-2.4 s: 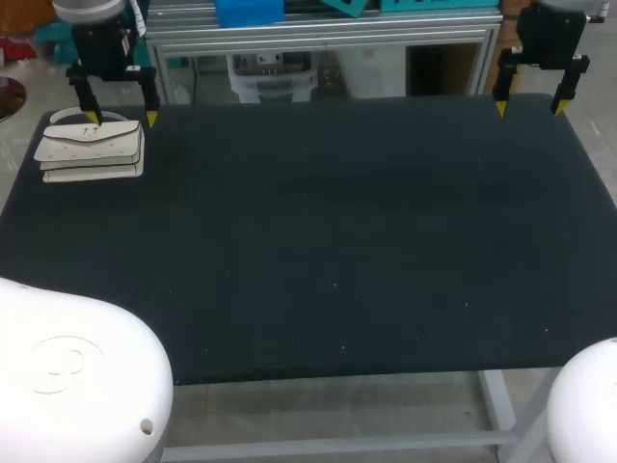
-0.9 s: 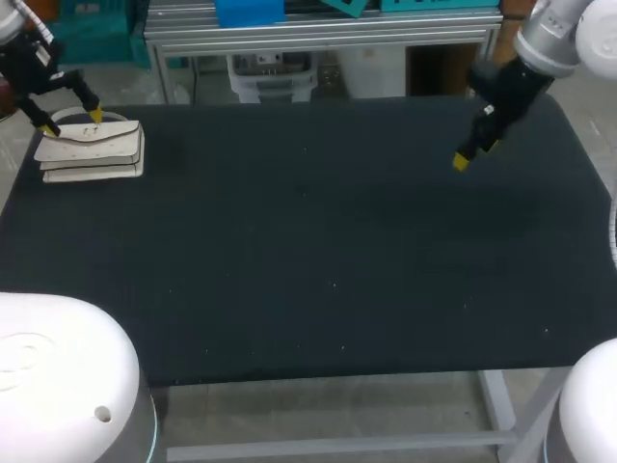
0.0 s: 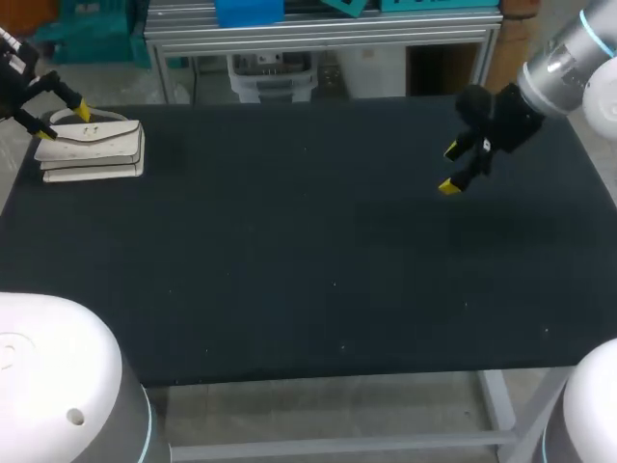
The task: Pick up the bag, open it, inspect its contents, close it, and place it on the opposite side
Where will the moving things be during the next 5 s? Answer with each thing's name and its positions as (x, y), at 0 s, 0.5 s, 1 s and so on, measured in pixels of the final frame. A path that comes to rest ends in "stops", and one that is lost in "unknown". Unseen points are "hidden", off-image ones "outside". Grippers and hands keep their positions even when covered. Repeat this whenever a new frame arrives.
white handbag: (91, 150) (91, 150) (91, 150) (103, 154) (116, 158) (128, 161) (152, 168) (176, 174) (204, 181) (239, 187) (275, 194)
robot's left gripper: (66, 123) (44, 130) (43, 137) (46, 143) (55, 148) (79, 157) (111, 158) (140, 168) (155, 177) (207, 190) (235, 201)
robot's right gripper: (451, 169) (417, 190) (402, 198) (393, 206) stops

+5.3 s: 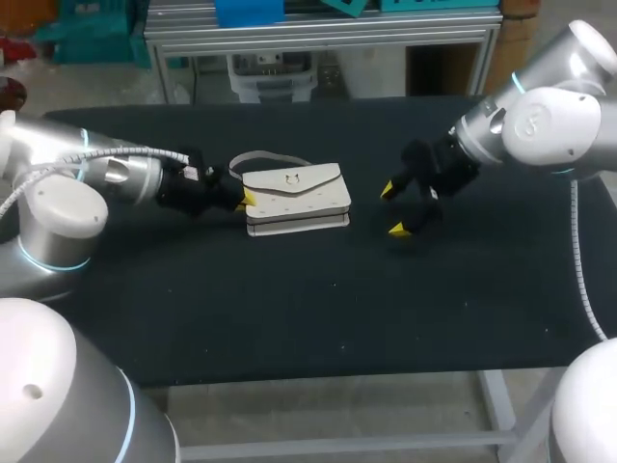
white handbag: (296, 198) (311, 205) stops
robot's left gripper: (248, 201) (261, 208) (263, 206) (233, 195) (220, 181) (221, 175) (222, 176) (241, 168) (245, 173) (253, 183) (256, 190)
robot's right gripper: (392, 211) (392, 211) (393, 210) (391, 197) (375, 198) (372, 199) (365, 204) (352, 214) (352, 213) (349, 209) (348, 207)

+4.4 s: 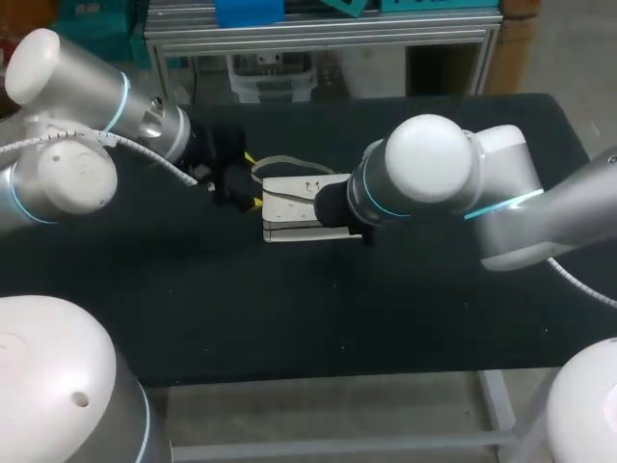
robot's left gripper: (252, 181) (256, 190) (261, 187) (265, 190) (272, 189) (282, 198) (290, 194) (293, 191) (288, 167) (289, 168) (294, 175)

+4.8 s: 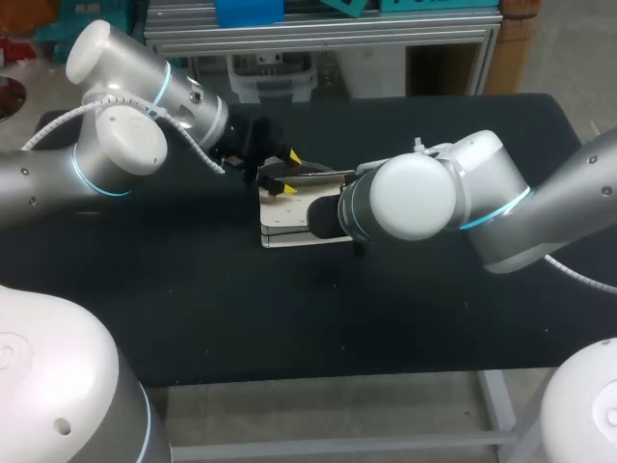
white handbag: (312, 206) (312, 206) (312, 203) (312, 197) (312, 192) (314, 186) (315, 186) (318, 180) (317, 179) (313, 177) (310, 181)
robot's left gripper: (292, 174) (296, 174) (296, 170) (295, 165) (296, 150) (297, 142) (298, 139) (302, 131) stops
robot's right gripper: (344, 215) (344, 215) (344, 216) (341, 216) (344, 199) (349, 183) (350, 170) (350, 159) (341, 165) (339, 176) (338, 165)

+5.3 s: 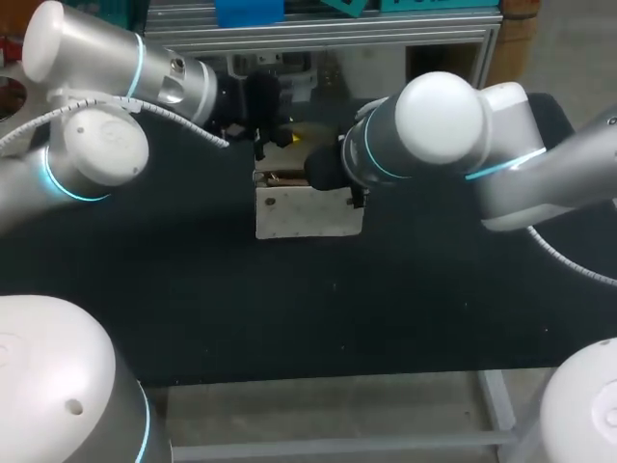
robot's right gripper: (337, 172) (335, 178) (334, 176) (329, 177) (326, 182) (329, 179) (326, 184) (327, 186) (327, 186) (326, 185) (326, 180)

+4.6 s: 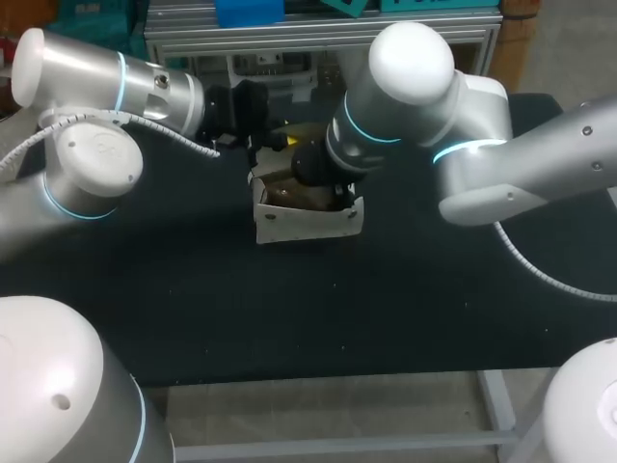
white handbag: (306, 187) (307, 192) (309, 197) (310, 203) (313, 202) (314, 206) (314, 208) (314, 210) (314, 213) (314, 217) (314, 222)
robot's left gripper: (293, 136) (292, 136) (294, 137) (295, 151) (302, 152) (304, 168) (303, 173) (307, 176) (308, 176) (307, 177) (306, 191)
robot's right gripper: (326, 184) (326, 178) (326, 170) (335, 184) (345, 206) (355, 228) (348, 244) (345, 243) stops

